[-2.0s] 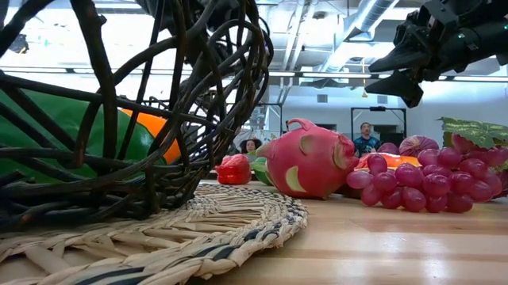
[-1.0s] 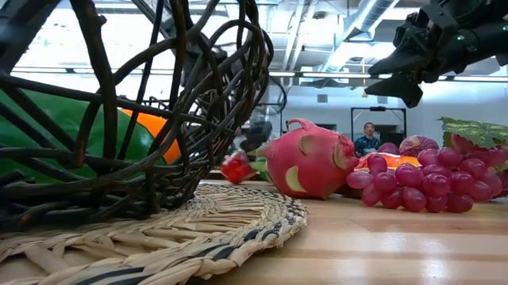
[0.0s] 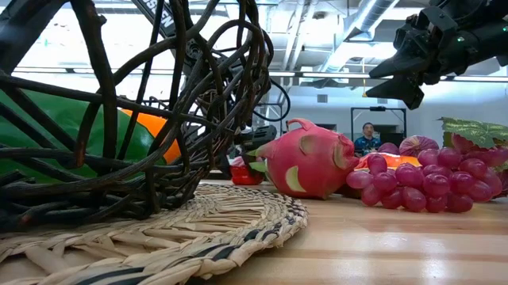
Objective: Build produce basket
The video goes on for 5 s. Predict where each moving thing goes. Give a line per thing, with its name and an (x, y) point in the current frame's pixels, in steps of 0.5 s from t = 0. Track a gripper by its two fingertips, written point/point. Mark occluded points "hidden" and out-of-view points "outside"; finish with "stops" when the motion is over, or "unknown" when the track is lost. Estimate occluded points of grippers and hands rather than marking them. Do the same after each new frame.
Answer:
red bell pepper: (247, 170) (257, 149) (267, 128) (278, 107) (249, 42) (159, 14) hidden hidden (70, 41) hidden hidden
robot's left gripper: (238, 168)/(255, 166) (239, 168)/(257, 166) (255, 145)/(272, 143) (265, 102)/(282, 100) (225, 33)/(237, 25) (132, 3)/outside outside (66, 17)/outside (71, 50)/(66, 32) (106, 51)/(111, 32) (232, 33)/(249, 16)
robot's right gripper: (369, 76)/(367, 95) (369, 76)/(367, 95) (369, 76)/(367, 95) (370, 77)/(368, 97) (375, 87)/(373, 106) stops

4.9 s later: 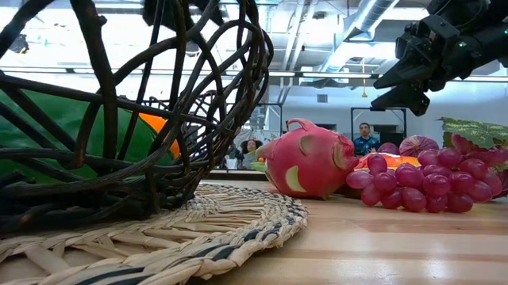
yellow-green pear: hidden hidden hidden hidden hidden hidden hidden hidden (291, 158) (302, 134) (286, 65)
robot's left gripper: (215, 37)/(231, 20) (281, 44)/(301, 30) (294, 13)/outside outside (225, 31)/(237, 7) (274, 76)/(290, 60) (297, 103)/(315, 92) (292, 135)/(309, 130) (294, 136)/(300, 134) (304, 109)/(311, 106) (288, 58)/(295, 54)
robot's right gripper: (374, 86)/(373, 105) (374, 87)/(373, 105) (373, 84)/(371, 103) (360, 41)/(356, 64) (360, 44)/(356, 67) (354, 64)/(352, 85) stops

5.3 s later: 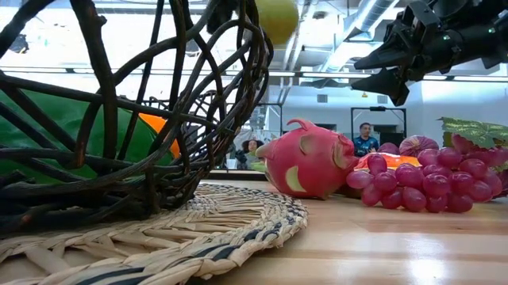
yellow-green pear: (271, 17) hidden hidden hidden (35, 46) (36, 78) (33, 99) stops
robot's left gripper: outside outside outside outside (105, 11)/outside (129, 46)/(119, 20) (196, 63)/(204, 51) (286, 48)/(288, 38) (298, 104)/(299, 104) (279, 137)/(271, 138) (276, 155)/(269, 158)
robot's right gripper: (354, 67)/(352, 88) (354, 66)/(352, 87) (354, 67)/(352, 88) (354, 68)/(353, 89) (354, 68)/(353, 89) (355, 70)/(354, 91) (355, 70)/(354, 91) (355, 72)/(354, 92) (356, 76)/(355, 96) (357, 77)/(356, 97) (358, 80)/(357, 99)

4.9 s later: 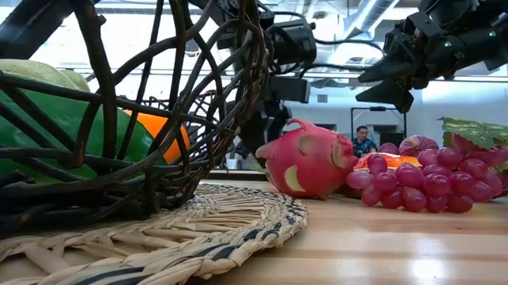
pink dragon fruit: (307, 160) (311, 159) (325, 104) (271, 19) hidden hidden hidden hidden (75, 1) hidden (3, 28)
robot's left gripper: (278, 153)/(269, 155) (269, 169)/(269, 169) (278, 115)/(278, 115) (248, 40)/(248, 40) outside outside outside outside outside outside outside

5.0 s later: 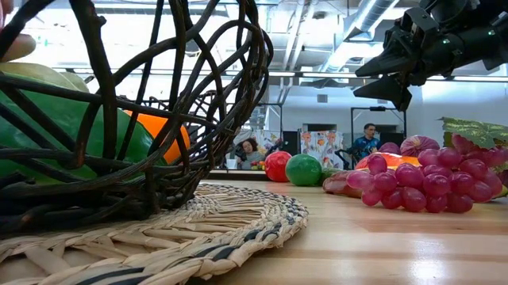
robot's left gripper: outside outside outside outside (271, 27)/(283, 19) (303, 75)/(316, 67) (271, 5)/outside outside (258, 16)/outside (258, 0)/outside outside
robot's right gripper: (355, 75)/(355, 95) (354, 72)/(354, 93) (349, 53)/(347, 75) (351, 80)/(353, 98) (357, 99)/(361, 114) (360, 123)/(370, 132) (377, 143)/(394, 143) (334, 139)/(349, 143) (313, 131)/(328, 134) (284, 150)/(296, 152) (275, 162)/(288, 164)

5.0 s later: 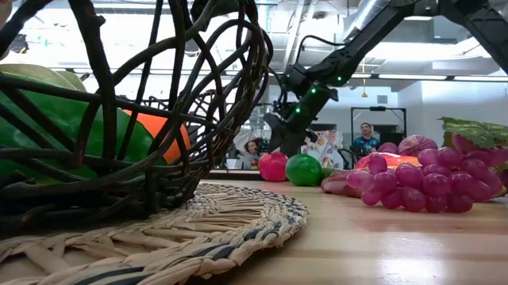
red pomegranate: (274, 166) (254, 165) (256, 165) (258, 165) (259, 165) (262, 158) (277, 128) (290, 80) hidden (168, 37) (176, 87)
green avocado: (303, 170) (324, 167) (341, 167) (350, 166) (348, 165) stops
robot's left gripper: outside outside (238, 37)/(250, 22) (265, 106)/(285, 102) (255, 145)/(282, 148) (262, 153)/(286, 152) (281, 122)/(305, 116) (297, 25)/outside outside (231, 12)/outside (224, 3)/outside
robot's right gripper: (275, 162)/(288, 164) (289, 159)/(300, 163) (300, 87)/(310, 95) (327, 29)/(334, 44) (336, 25)/(341, 40) (339, 24)/(344, 37) (346, 5)/(351, 23) outside outside stops

